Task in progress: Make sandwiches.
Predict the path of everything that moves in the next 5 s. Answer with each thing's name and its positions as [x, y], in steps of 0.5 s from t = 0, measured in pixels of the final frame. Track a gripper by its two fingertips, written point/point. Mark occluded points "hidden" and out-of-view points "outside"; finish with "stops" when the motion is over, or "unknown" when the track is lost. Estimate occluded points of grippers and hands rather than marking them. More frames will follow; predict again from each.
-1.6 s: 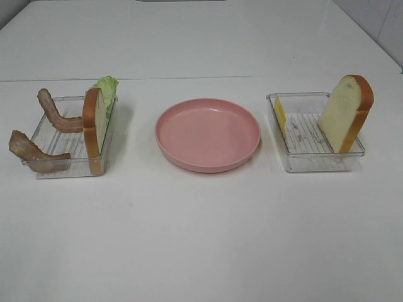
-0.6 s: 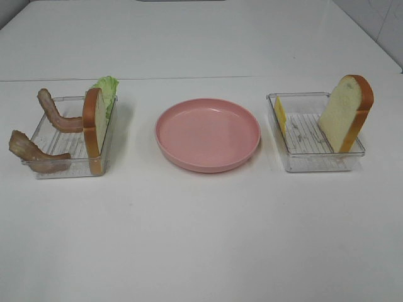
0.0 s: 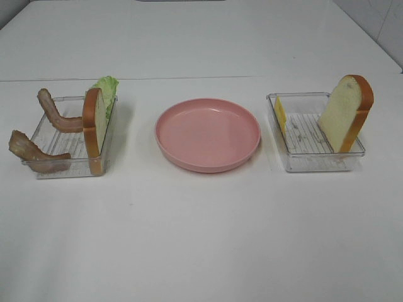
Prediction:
white bread slice: [95, 129] [95, 129] [95, 129] [95, 129] [95, 129] [94, 130] [92, 132] [89, 127] [86, 115] [115, 54] [181, 58]
black robot gripper: outside outside [0, 57]/[44, 54] [24, 81]/[74, 79] [53, 112]/[112, 109] [65, 130]/[116, 130] [74, 125]/[98, 130] [71, 119]/[95, 126] [65, 104]/[90, 112] [87, 38]/[116, 45] [156, 48]/[183, 53]

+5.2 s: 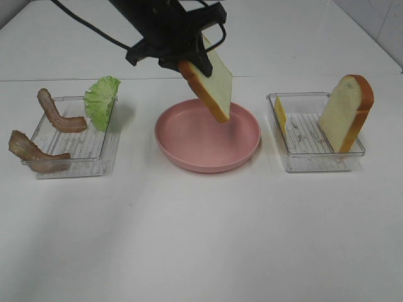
white bread slice: [208, 81] [216, 109] [216, 127] [207, 130] [203, 132] stops
black robot gripper: [183, 72]/[209, 77] [192, 102]/[216, 105] [191, 122]/[223, 120] [176, 119]/[223, 112] [156, 96]/[202, 91] [121, 63]/[170, 59] [86, 30]/[138, 26] [76, 36]/[127, 33] [82, 69]/[131, 66] [88, 99]/[134, 95] [99, 101]/[131, 98]

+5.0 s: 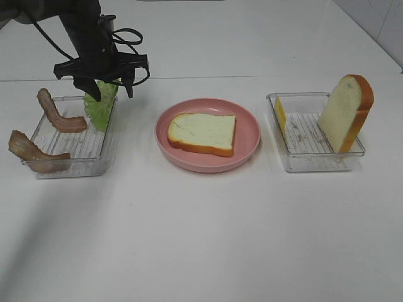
green lettuce leaf: [101, 103] [100, 105] [106, 78] [169, 43] [226, 63] [232, 112] [218, 124] [214, 126] [210, 128] stops
black robot gripper: [99, 101]/[131, 98] [110, 99]/[116, 101] [106, 67]/[112, 69] [161, 31]/[167, 33] [222, 52]/[228, 53] [229, 101]/[233, 102] [202, 116]/[207, 117] [183, 108]/[213, 105] [164, 92]/[214, 87] [138, 47]/[195, 44] [83, 16]/[150, 20]

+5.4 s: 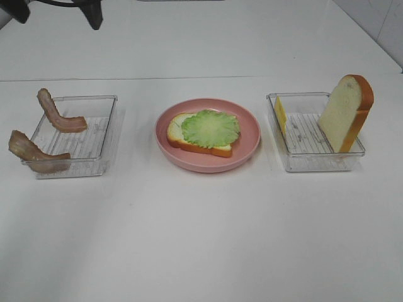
bacon strip: [37, 156] [37, 156] [37, 156] [37, 156] [37, 156] [37, 156] [37, 156] [40, 157] [47, 126] [86, 86] [150, 83]
black robot gripper: [24, 23]/[96, 30] [10, 78]/[52, 77] [0, 121]/[24, 115] [0, 134]/[44, 129] [1, 146]/[60, 141] [6, 151]/[59, 144] [19, 147]/[45, 146] [28, 148]/[36, 149] [42, 115]/[47, 117] [76, 75]/[82, 77] [144, 72]/[150, 73]

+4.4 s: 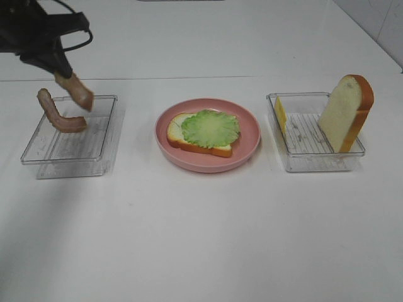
bacon strip: [73, 87] [137, 84] [201, 81] [227, 105] [230, 117] [213, 125] [210, 128] stops
black robot gripper: [63, 76]/[69, 78] [131, 72]/[136, 74] [198, 69]/[204, 69] [227, 93]/[233, 92] [220, 113]/[225, 112] [193, 122]/[199, 123] [181, 127]/[208, 118] [155, 95]/[196, 89] [128, 63]/[181, 59] [92, 31]/[150, 28] [20, 50]/[73, 49]

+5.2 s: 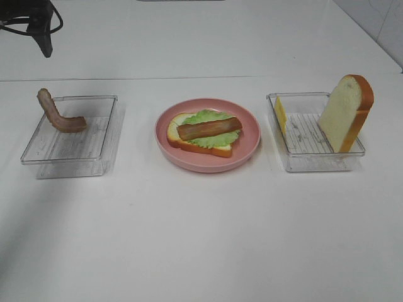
bacon strip: [59, 117] [59, 117] [59, 117] [59, 117] [59, 117] [58, 112] [65, 82] [126, 53] [195, 76] [215, 107] [213, 129]
black robot gripper: [0, 59]/[48, 57] [0, 71]/[57, 69] [13, 101]/[69, 96] [21, 113]/[74, 106] [30, 111]/[57, 107] [37, 103]/[42, 101] [48, 70]/[54, 68] [115, 40]/[121, 39] [187, 63]/[193, 60] [211, 95]/[217, 93] [209, 119]/[215, 117]

